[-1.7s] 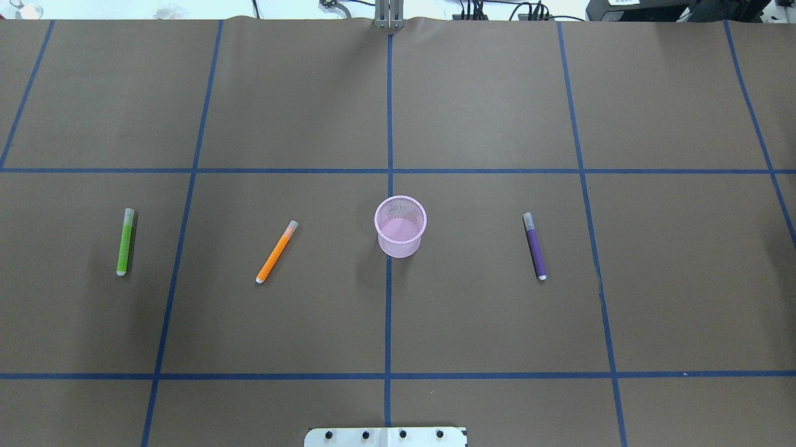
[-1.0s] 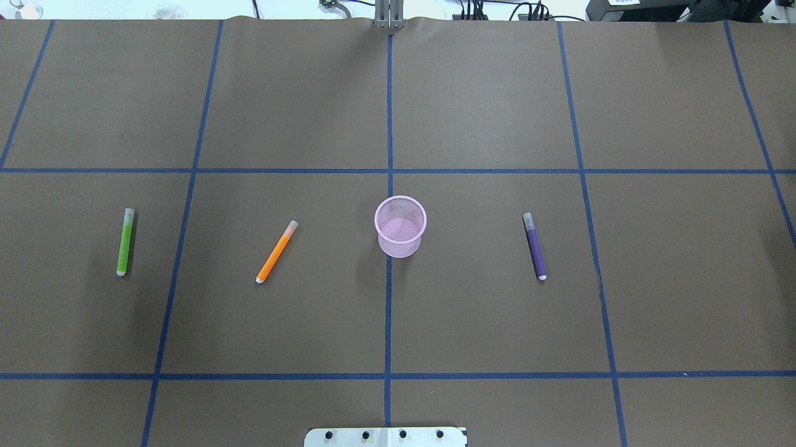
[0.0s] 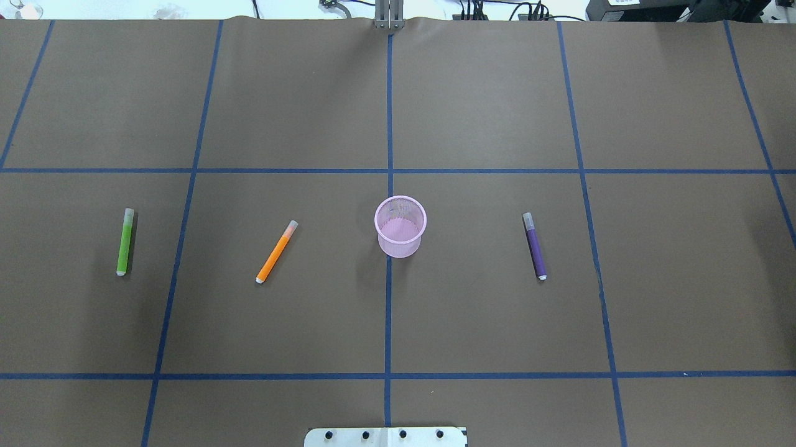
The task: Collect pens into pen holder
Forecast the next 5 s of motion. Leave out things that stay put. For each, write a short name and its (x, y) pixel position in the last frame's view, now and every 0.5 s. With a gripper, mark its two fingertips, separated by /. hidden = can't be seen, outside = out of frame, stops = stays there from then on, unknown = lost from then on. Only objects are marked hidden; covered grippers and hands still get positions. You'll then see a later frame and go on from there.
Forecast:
yellow pen: hidden hidden hidden (606, 122) (468, 136) (432, 161) (416, 188) (400, 219) stops
robot's left gripper: outside outside (26, 146)/(66, 153) (50, 159)/(92, 161) (54, 159)/(95, 161) (55, 158)/(96, 160) (54, 158)/(95, 160) (53, 159)/(94, 161) (40, 163)/(86, 164) (65, 194)/(113, 195) (90, 218)/(135, 216)
robot's right gripper: outside outside (753, 149)/(761, 148) (592, 108)/(601, 111) (458, 137)/(466, 141) (417, 160)/(426, 164) (407, 186)/(416, 189) (408, 196)/(428, 203) (435, 175)/(461, 186) (521, 148)/(547, 156) (615, 138)/(641, 142)

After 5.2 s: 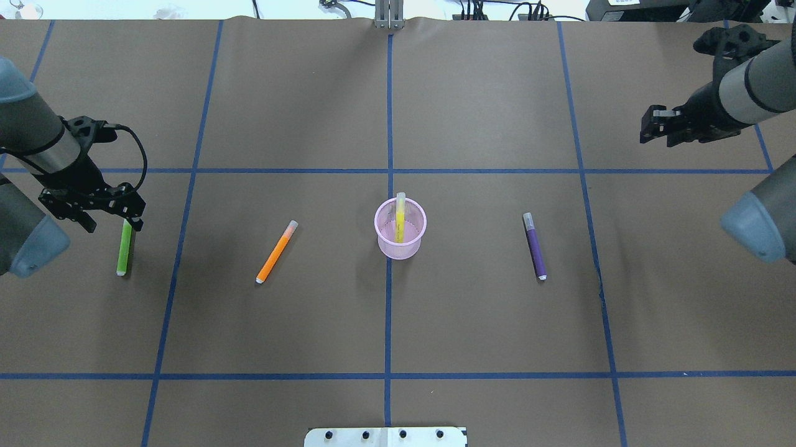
green pen: (126, 242) (126, 242) (126, 242) (126, 242) (126, 242) (125, 241) (133, 227) (175, 194) (271, 178) (351, 184) (396, 185)
robot's left gripper: (95, 228)/(139, 227) (108, 250)/(146, 250) (112, 251)/(143, 251) (112, 248)/(138, 248) (114, 245)/(139, 245) (116, 243)/(135, 243) (126, 232)/(134, 232) (170, 193)/(178, 193) (267, 177)/(276, 179) (348, 184)/(357, 188) (396, 184)/(405, 188)
robot's right gripper: (640, 139)/(666, 142) (680, 142)/(704, 144) (681, 143)/(706, 145) stops

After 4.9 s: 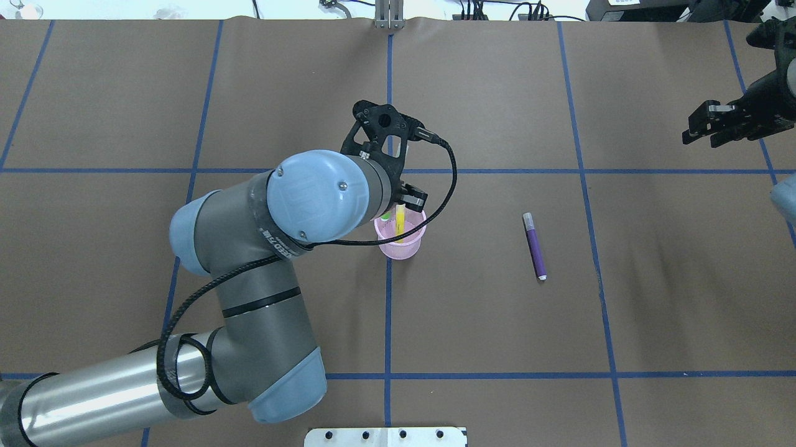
green pen: (391, 180) (409, 197) (406, 206) (404, 215) stops
robot's left gripper: (388, 182)/(397, 185) (406, 192)/(415, 196) (399, 178)/(425, 189) (303, 133)/(352, 147) (196, 109)/(243, 120) (184, 105)/(232, 117) stops
robot's right gripper: (684, 140)/(711, 142) (684, 140)/(710, 143) (671, 142)/(701, 145) (588, 157)/(631, 163) (544, 183)/(584, 188) (533, 211)/(571, 209) (524, 223)/(561, 219) (520, 230)/(555, 225) (517, 242)/(548, 237) (525, 245)/(544, 242) (529, 235)/(537, 234)

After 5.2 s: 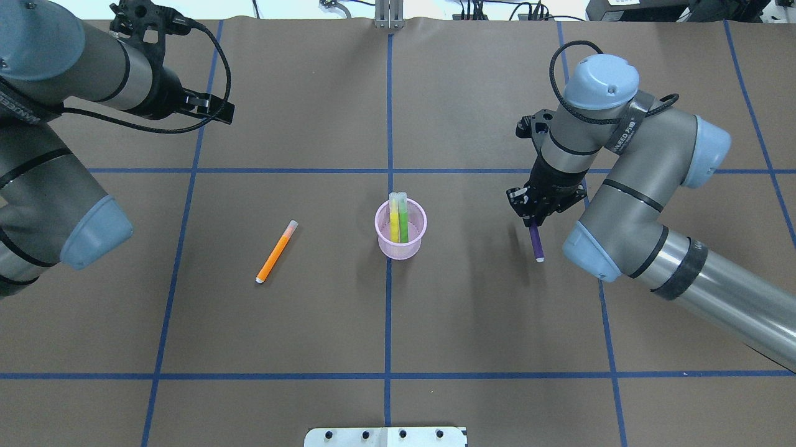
purple pen: (534, 227) (501, 191) (457, 188) (419, 210) (409, 217) stops
robot's left gripper: (179, 106)/(229, 117) (178, 102)/(228, 113) (184, 114)/(234, 126) (183, 118)/(233, 129) (185, 120)/(234, 132) (206, 148)/(252, 158) (251, 190)/(293, 209) (256, 217)/(282, 242) (266, 235)/(289, 257) (271, 233)/(294, 252) (267, 231)/(290, 248)
robot's right gripper: (527, 224)/(535, 223) (498, 185)/(508, 185) (450, 186)/(460, 187) (416, 198)/(426, 200) (414, 199)/(429, 201) (405, 188)/(453, 196) (492, 158)/(544, 163) (591, 147)/(642, 146) (644, 149)/(692, 148) (649, 152)/(697, 151) (650, 153)/(698, 152)

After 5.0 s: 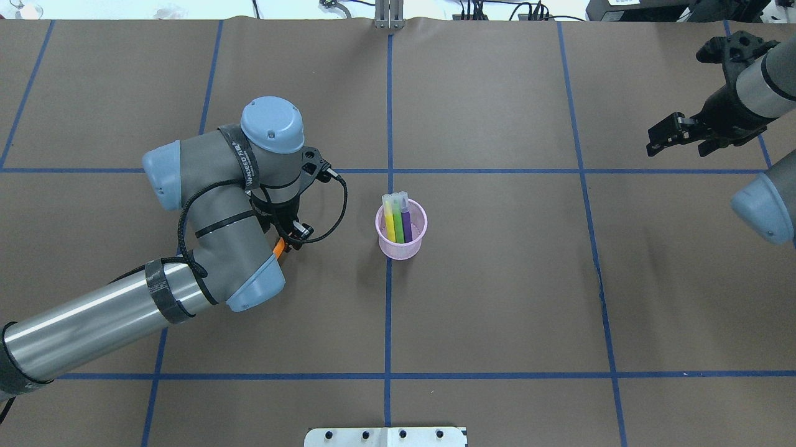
orange pen: (276, 252) (276, 252) (276, 252) (276, 252) (272, 250) (287, 230) (342, 190) (386, 185) (408, 196) (417, 212) (417, 218)
robot's left gripper: (267, 232)/(290, 248) (269, 236)/(289, 251) (271, 239)/(287, 250) (270, 240)/(285, 250) (273, 243)/(282, 249) (284, 229)/(290, 233) (339, 186)/(347, 189) (390, 175)/(398, 179) (412, 190)/(419, 194) (414, 193)/(425, 199) (371, 155)/(415, 178)
robot's right gripper: (650, 153)/(698, 152) (649, 153)/(697, 153) (649, 153)/(697, 153) (649, 153)/(697, 152) (649, 152)/(697, 152) (650, 149)/(698, 149) (650, 147)/(698, 146) (648, 145)/(696, 144) (647, 144)/(695, 143) (647, 144)/(695, 143) (658, 140)/(707, 139)

